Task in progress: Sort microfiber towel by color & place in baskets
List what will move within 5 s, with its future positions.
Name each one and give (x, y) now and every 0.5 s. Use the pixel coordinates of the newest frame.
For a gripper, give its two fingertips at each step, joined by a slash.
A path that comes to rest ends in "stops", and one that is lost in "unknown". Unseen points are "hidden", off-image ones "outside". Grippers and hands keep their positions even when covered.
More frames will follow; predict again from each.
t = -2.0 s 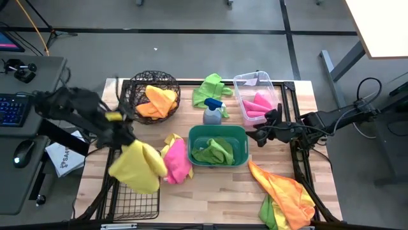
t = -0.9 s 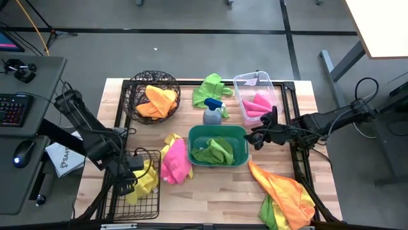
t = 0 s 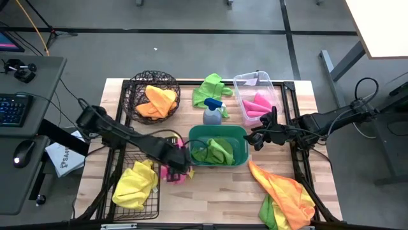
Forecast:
pink towel: (176, 162) (178, 158) (185, 142) (206, 90) (222, 72) (229, 76) (233, 82) (234, 87) (235, 90) (256, 84) (258, 91)
robot's left gripper: (178, 155)/(178, 166) (179, 158)/(179, 160) (181, 129)/(181, 129) (202, 69)/(202, 69) (224, 62)/(224, 62) (230, 65)/(230, 65) (233, 70)/(233, 70) (232, 79)/(232, 79) (233, 79)/(233, 79) (208, 66)/(211, 72) (186, 73)/(191, 78)
robot's right gripper: (243, 137)/(251, 130) (244, 137)/(251, 130) (238, 132)/(243, 125) (235, 118)/(239, 110) (235, 96)/(242, 89) (237, 84)/(246, 74) (231, 82)/(241, 73) (231, 87)/(239, 75) (233, 85)/(234, 84) (258, 79)/(258, 78) (259, 92)/(259, 92)

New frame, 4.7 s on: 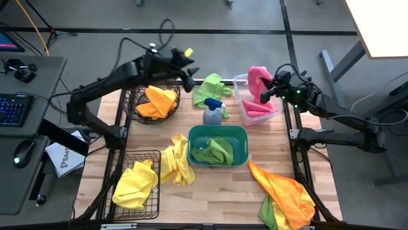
pink towel: (259, 84) (258, 96) (256, 102) stops
orange towel: (287, 195) (287, 195) (287, 195) (287, 195) (281, 187) (271, 174) (261, 160) (201, 119) (190, 104) (194, 110) (196, 113)
robot's left gripper: (195, 62)/(199, 69) (185, 81)/(189, 86) (184, 82)/(187, 88) (177, 80)/(181, 86) (177, 79)/(180, 86) (173, 71)/(176, 78) (147, 61)/(149, 69) (164, 71)/(166, 79) (167, 80)/(165, 92) (184, 85)/(182, 96) (192, 95)/(185, 106)
robot's right gripper: (261, 79)/(261, 79) (258, 95)/(258, 95) (256, 98)/(265, 94) (259, 147)/(264, 142) (269, 192)/(280, 185) (266, 190)/(273, 184) (255, 157)/(256, 157) (207, 104)/(207, 103) (189, 91)/(189, 91) (184, 93)/(184, 93) (184, 86)/(184, 86)

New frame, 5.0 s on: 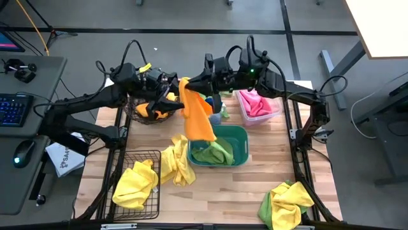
orange towel: (196, 113) (197, 110) (192, 99) (175, 82) (159, 83) (155, 98) (154, 101) stops
robot's left gripper: (192, 95)/(185, 106) (195, 97)/(188, 107) (189, 92)/(189, 92) (169, 67)/(169, 67) (157, 75)/(157, 75) (146, 95)/(147, 95) (146, 93)/(153, 96) (164, 117)/(169, 121) (171, 148)/(176, 155) (176, 146)/(181, 153) (175, 143)/(180, 150)
robot's right gripper: (184, 86)/(184, 86) (180, 88)/(180, 88) (181, 85)/(181, 82) (211, 87)/(217, 74) (239, 91)/(247, 79) (249, 102)/(259, 94) (247, 106)/(256, 99) stops

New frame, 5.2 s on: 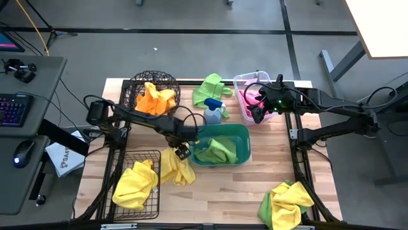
yellow towel: (177, 162) (177, 157) (170, 155) (157, 169) (139, 175) (139, 180) (141, 182) stops
yellow towel: (289, 204) (289, 204) (289, 204) (289, 204) (289, 204) (289, 204) (289, 204) (289, 204) (289, 204) (281, 199) (269, 191)
robot's left gripper: (175, 145)/(180, 151) (176, 145)/(176, 145) (175, 129)/(175, 129) (151, 153)/(151, 153) (110, 164)/(110, 164) (127, 175)/(127, 175) (154, 196)/(154, 197) (143, 171)/(145, 178) (190, 142)/(192, 149) (194, 136)/(197, 143) (196, 136)/(197, 143)
robot's right gripper: (247, 107)/(255, 99) (247, 107)/(255, 99) (246, 106)/(254, 98) (241, 101)/(250, 93) (235, 111)/(243, 105) (232, 126)/(239, 120) (232, 134)/(239, 126) (238, 135)/(243, 125) (255, 158)/(259, 146) (279, 197)/(282, 184) (276, 203)/(280, 191)

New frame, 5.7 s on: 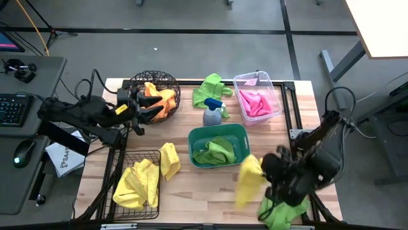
yellow towel: (251, 179) (212, 170) (194, 172) (197, 176) (195, 181) (189, 175) (153, 180) (122, 186) (136, 182) stops
robot's left gripper: (163, 99)/(164, 107) (175, 119)/(174, 126) (196, 146)/(193, 154) (201, 161)/(196, 169) (202, 165)/(197, 173) (198, 165)/(198, 166) (157, 155)/(157, 155) (134, 175)/(134, 175) (147, 161)/(150, 166) (135, 172)/(139, 180) (146, 152)/(149, 160)
robot's right gripper: (261, 174)/(261, 174) (219, 161)/(219, 160) (205, 163)/(205, 163) (202, 162)/(202, 162) (196, 159)/(196, 159) (194, 155)/(194, 153) (213, 155)/(215, 141) (223, 155)/(226, 142) (225, 152)/(228, 139) stops

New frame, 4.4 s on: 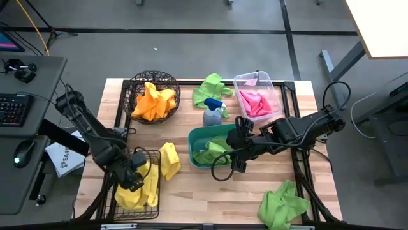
small yellow towel: (170, 160) (170, 160) (170, 160) (170, 160) (169, 159) (168, 156) (168, 155) (168, 155) (168, 154) (167, 146) (166, 139)
robot's left gripper: (135, 170)/(140, 178) (140, 160)/(143, 168) (165, 142)/(169, 150) (166, 142)/(169, 150) (164, 142)/(166, 148) (162, 135)/(162, 135) (161, 130)/(161, 130) (169, 143)/(168, 150) (172, 145)/(171, 154) (171, 145)/(171, 149) (170, 140)/(170, 140)

